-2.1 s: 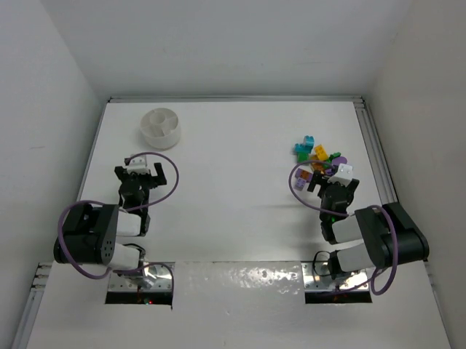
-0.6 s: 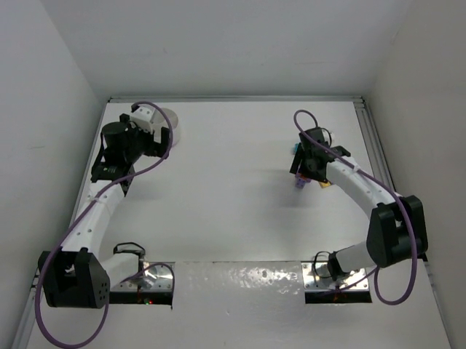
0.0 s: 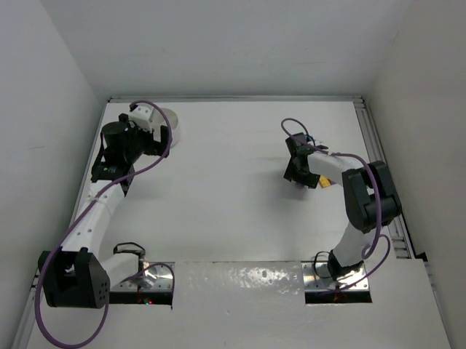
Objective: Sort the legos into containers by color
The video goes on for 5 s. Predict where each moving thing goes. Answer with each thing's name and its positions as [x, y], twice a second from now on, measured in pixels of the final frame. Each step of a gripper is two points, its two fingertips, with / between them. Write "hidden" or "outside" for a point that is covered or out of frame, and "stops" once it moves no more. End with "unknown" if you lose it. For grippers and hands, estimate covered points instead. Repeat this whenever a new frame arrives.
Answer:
light purple brick: hidden hidden hidden [219, 157] [217, 162] [214, 165] [201, 158] [184, 140] [186, 142] [189, 146] [195, 154]
brown flat brick: hidden hidden hidden [226, 158] [222, 164] [219, 166] [206, 158] [189, 142] [191, 144] [194, 147] [200, 156]
robot's left gripper: [145, 129]/[172, 138] [148, 129]/[174, 139] [179, 136]/[194, 162] [208, 150]/[214, 176] [214, 160]/[215, 174] [214, 161]/[215, 170] [190, 154]/[195, 162] [175, 139]/[181, 146] [168, 139]/[175, 145] [188, 145]/[193, 153] [188, 164]/[192, 172]
robot's right gripper: [293, 181]/[309, 186] [298, 180]/[305, 183] [255, 173]/[262, 173] [221, 172]/[227, 169] [219, 174]/[225, 172] [220, 175]/[226, 172] [241, 156]/[248, 155] [237, 157]/[244, 156] [239, 156]/[245, 155] [222, 161]/[228, 158] [215, 146]/[222, 144]

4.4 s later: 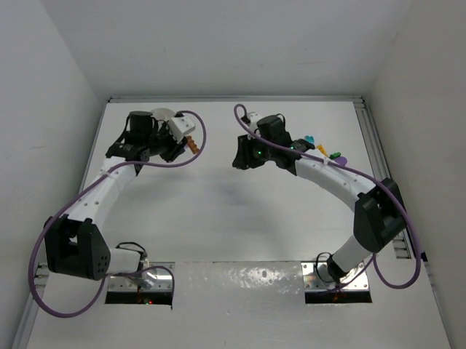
light purple brick: [187, 143] [193, 152] [199, 160] [204, 169] [205, 165] [201, 165] [201, 163] stops
brown flat brick: [192, 145] [198, 153] [204, 162] [210, 170] [211, 166] [207, 166] [206, 164] [207, 163] stops
robot's left gripper: [180, 142]/[185, 150] [188, 158]/[192, 166] [195, 179]/[198, 187] [199, 167]/[202, 176] [200, 160]/[204, 168] [193, 161]/[198, 169] [193, 159]/[198, 167] [194, 157]/[198, 165] [198, 159]/[202, 167] stops
robot's right gripper: [234, 164]/[240, 161] [222, 156]/[229, 153] [221, 154]/[228, 151] [220, 164]/[226, 161] [218, 168]/[224, 166] [243, 179]/[250, 177] [257, 201]/[265, 199] [247, 198]/[266, 193] [209, 171]/[224, 162] [206, 171]/[218, 166] [211, 170]/[213, 169]

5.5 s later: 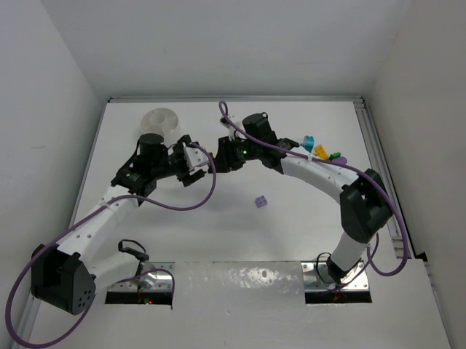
light purple brick: [206, 161] hidden hidden [177, 140] hidden hidden [154, 130] [158, 133] hidden hidden hidden
brown flat brick: [211, 159] hidden [226, 153] [243, 145] [243, 150] [244, 151] [244, 153] [241, 155] [230, 154] [226, 156] [226, 156]
robot's left gripper: [199, 150]/[207, 171] [204, 157]/[207, 165] [192, 158]/[197, 166] [171, 138]/[178, 143] [142, 124]/[150, 126] [145, 128]/[153, 130] [146, 127]/[155, 130] [146, 125]/[157, 128] [206, 129]/[217, 140] [223, 144]/[230, 150] [228, 148]/[230, 150]
robot's right gripper: [210, 170]/[214, 168] [210, 170]/[214, 168] [243, 152]/[248, 152] [244, 152]/[249, 152] [242, 159]/[247, 159] [242, 161]/[247, 161] [242, 163]/[248, 163] [241, 165]/[246, 164] [230, 165]/[236, 162] stops

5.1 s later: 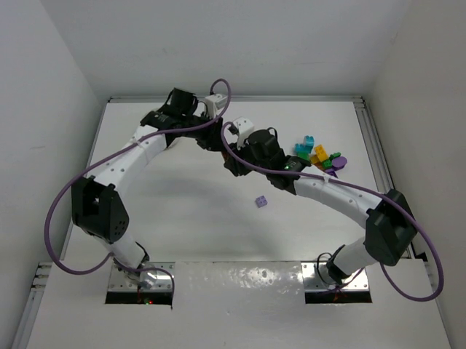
brown flat brick: [226, 156] [202, 141] [179, 127] [169, 122] [171, 125] [172, 128] stops
robot's left gripper: [227, 147]/[229, 148] [198, 129]/[201, 131] [171, 109]/[174, 112] [172, 112]/[176, 114] [169, 110]/[178, 116] [207, 126]/[215, 139] [257, 182]/[259, 202] [262, 192]/[266, 207] [260, 197]/[263, 208] [252, 177]/[255, 184] [133, 115]/[141, 116]
robot's right gripper: [226, 163]/[232, 160] [227, 172]/[248, 161] [231, 174]/[252, 164] [232, 175]/[254, 164] [233, 176]/[255, 166] [269, 159]/[294, 159] [298, 189]/[323, 195] [304, 191]/[330, 198] [304, 188]/[330, 195] [303, 187]/[329, 193] [287, 183]/[311, 185]

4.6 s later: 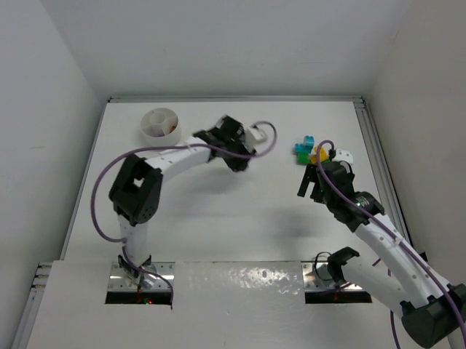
robot's left gripper: [240, 162]/[244, 168] [129, 117]/[137, 118] [146, 131]/[154, 133] [151, 124]/[159, 126] [151, 125]/[158, 127] [151, 133]/[158, 135] [150, 126]/[157, 128] [148, 130]/[160, 133] [147, 118]/[160, 122] [146, 109]/[160, 112] [147, 120]/[161, 123]
robot's right gripper: [302, 186]/[328, 192] [285, 181]/[309, 183] [282, 178]/[305, 179] [281, 176]/[305, 178] [281, 176]/[305, 178] [282, 176]/[306, 178] [284, 174]/[308, 176] [286, 175]/[310, 178] [288, 176]/[310, 178] [321, 174]/[336, 180] [327, 182]/[344, 185]

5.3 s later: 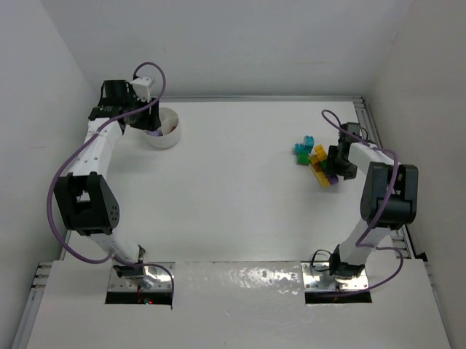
dark purple brick: [331, 176] [332, 176] [329, 180] [321, 177] [290, 171] [258, 166] [227, 159] [203, 143] [162, 125] [144, 122] [148, 129]
robot's left gripper: [147, 121]/[161, 124] [146, 121]/[159, 125] [146, 117]/[159, 121] [161, 118]/[174, 123] [211, 134]/[224, 144] [223, 151]/[233, 158] [228, 155]/[232, 157] [216, 147]/[220, 149] [141, 120]/[148, 120] [134, 117]/[141, 117] [139, 124]/[146, 122]
robot's right gripper: [330, 177]/[343, 179] [329, 174]/[337, 175] [326, 178]/[333, 179] [321, 175]/[329, 175] [244, 165]/[251, 161] [231, 164]/[238, 160] [230, 164]/[236, 159] [224, 166]/[245, 155] [228, 167]/[249, 157] [230, 168]/[251, 158] [232, 170]/[253, 159]

